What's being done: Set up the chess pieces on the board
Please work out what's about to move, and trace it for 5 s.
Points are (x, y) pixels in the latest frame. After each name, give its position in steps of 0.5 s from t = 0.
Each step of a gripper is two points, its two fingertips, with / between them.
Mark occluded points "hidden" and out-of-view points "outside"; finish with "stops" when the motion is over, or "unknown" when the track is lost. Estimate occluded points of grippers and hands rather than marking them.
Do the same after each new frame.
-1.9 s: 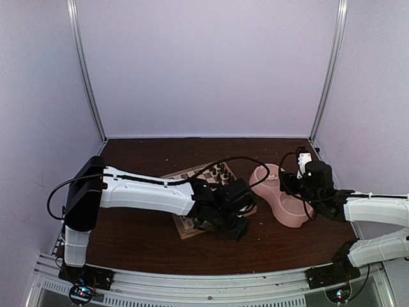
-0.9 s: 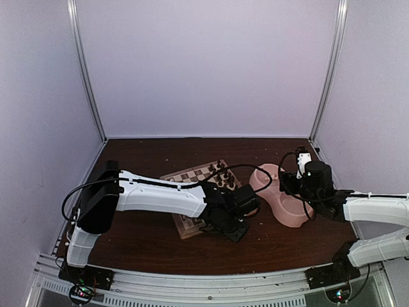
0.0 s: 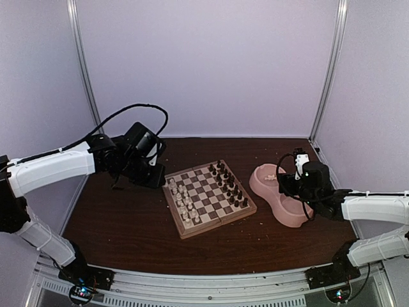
small white chess piece: (165, 185) (158, 191) (165, 189) (169, 187) hidden hidden hidden hidden hidden hidden (173, 183)
robot's left gripper: (162, 182)/(164, 182) (155, 189)/(157, 189) (162, 188)/(164, 188) (166, 185)/(168, 186) (168, 187)/(170, 187) (170, 185)/(172, 185) (171, 187)/(173, 187) (171, 187)/(173, 187) (170, 188)/(174, 188) (169, 187)/(173, 188) (169, 175)/(174, 175)

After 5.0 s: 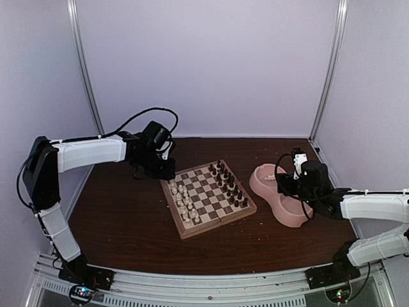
pink double bowl: (281, 195) (281, 195) (281, 195) (283, 197) (292, 209) stops
white chess bishop: (272, 177) (272, 177) (272, 177) (272, 180) (272, 198) (273, 200) (272, 200) (276, 186) (272, 179) (273, 174) (278, 177)
white chess pawn: (268, 178) (268, 178) (268, 178) (268, 181) (268, 197) (269, 199) (269, 200) (271, 198) (268, 197) stops
robot's left gripper: (170, 176)/(175, 177) (137, 120)/(145, 119) (123, 155)/(133, 156) (123, 170)/(134, 171) (133, 175)/(143, 176) (139, 171)/(150, 172) (139, 170)/(150, 172) (137, 176)/(148, 178) (155, 185)/(163, 185) (196, 189)/(205, 191) (207, 182)/(217, 183)
robot's right gripper: (277, 175)/(295, 174) (277, 176)/(295, 175) (275, 155)/(288, 155) (268, 169)/(275, 168) (280, 201)/(283, 200) (277, 192)/(285, 192) (270, 196)/(275, 196) (274, 181)/(276, 181) (274, 172)/(276, 172) (268, 160)/(270, 160) (281, 169)/(283, 169)

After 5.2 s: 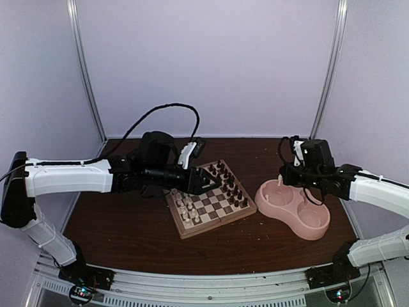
white chess bishop: (280, 180) (250, 183) (234, 181) (235, 181) (235, 183) (234, 187) (232, 187) (229, 182) (229, 164) stops
robot's left gripper: (210, 182)/(220, 185) (222, 188)/(233, 192) (230, 189)/(239, 192) (232, 188)/(241, 190) (235, 190)/(242, 191) (237, 192)/(240, 193) (234, 196)/(236, 198) (232, 191)/(234, 191) (235, 172)/(237, 171) stops
robot's right gripper: (280, 170)/(283, 170) (251, 174)/(252, 174) (231, 174)/(233, 174) (235, 174)/(236, 174) (234, 177)/(236, 176) (232, 179)/(240, 177) (233, 179)/(241, 178) (240, 193)/(246, 190) (234, 190)/(240, 185) (231, 185)/(236, 181) (230, 182)/(235, 178)

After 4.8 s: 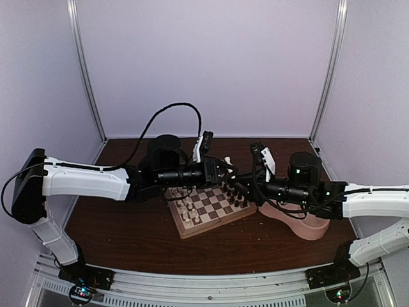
white chess bishop: (228, 163) (238, 169) (240, 172) (238, 172) (236, 175) (236, 177) (236, 177) (241, 180) (251, 209) (256, 219) (257, 223)
robot's left gripper: (235, 173)/(237, 171) (236, 174)/(239, 172) (237, 174)/(239, 173) (232, 178)/(234, 177) (231, 177)/(232, 177) (230, 179)/(231, 180) (230, 179)/(232, 179) (225, 182)/(227, 182) (210, 195)/(212, 196) (210, 208)/(212, 210) (205, 209)/(211, 214)
robot's right gripper: (230, 182)/(235, 179) (227, 183)/(233, 178) (230, 183)/(236, 178) (253, 185)/(260, 179) (247, 175)/(249, 176) (244, 172)/(243, 173) (242, 174)/(241, 175) (245, 179)/(246, 179) (253, 208)/(255, 207) (259, 217)/(261, 216) (260, 222)/(262, 220)

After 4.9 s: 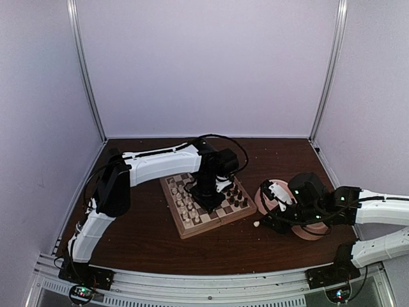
robot's left gripper: (207, 211)/(210, 213) (205, 209)/(211, 214) (206, 206)/(211, 210) (206, 208)/(211, 212) (206, 208)/(211, 211) (206, 207)/(211, 211) (207, 210)/(210, 212) (202, 195)/(204, 196) (179, 169)/(181, 170) (181, 173)/(183, 174) (180, 174)/(182, 175)

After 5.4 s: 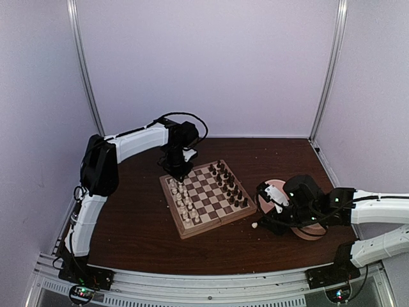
white chess bishop: (256, 224) (256, 224) (256, 224) (250, 227) (241, 232) hidden hidden (232, 240) (232, 240) (232, 240) hidden
robot's left gripper: (179, 181)/(181, 181) (178, 180)/(183, 182) (179, 180)/(183, 182) (178, 172)/(186, 176) (160, 140)/(170, 145) (140, 147)/(155, 154) (156, 165)/(168, 171) (215, 214)/(228, 227) (227, 222)/(239, 233) (228, 227)/(239, 237) (228, 229)/(239, 238)
robot's right gripper: (258, 223)/(260, 222) (258, 223)/(260, 222) (258, 223)/(260, 222) (257, 222)/(259, 220) (241, 232)/(243, 229) (232, 239)/(236, 234) (231, 218)/(245, 205) (276, 185)/(285, 182) (280, 187)/(287, 186) (272, 197)/(278, 197) (264, 198)/(271, 198)

